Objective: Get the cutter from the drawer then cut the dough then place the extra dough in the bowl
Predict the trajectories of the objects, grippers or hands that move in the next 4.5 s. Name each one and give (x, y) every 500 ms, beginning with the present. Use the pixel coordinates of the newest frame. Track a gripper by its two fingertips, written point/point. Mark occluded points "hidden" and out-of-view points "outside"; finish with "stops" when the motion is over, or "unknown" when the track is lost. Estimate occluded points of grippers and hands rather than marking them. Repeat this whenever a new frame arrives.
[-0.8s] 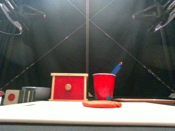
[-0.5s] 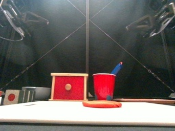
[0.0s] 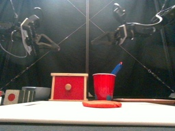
left gripper: (60, 48)/(59, 50) (66, 66)/(65, 68) (69, 73)/(68, 75) (72, 78)/(69, 82) (74, 78)/(66, 89) (74, 83)/(67, 93) (74, 85)/(68, 93) stops
right gripper: (92, 42)/(92, 44) (70, 62)/(71, 63) (69, 68)/(70, 69) (68, 72)/(69, 73) (68, 72)/(69, 73) (67, 72)/(68, 73) (67, 72)/(68, 73) stops

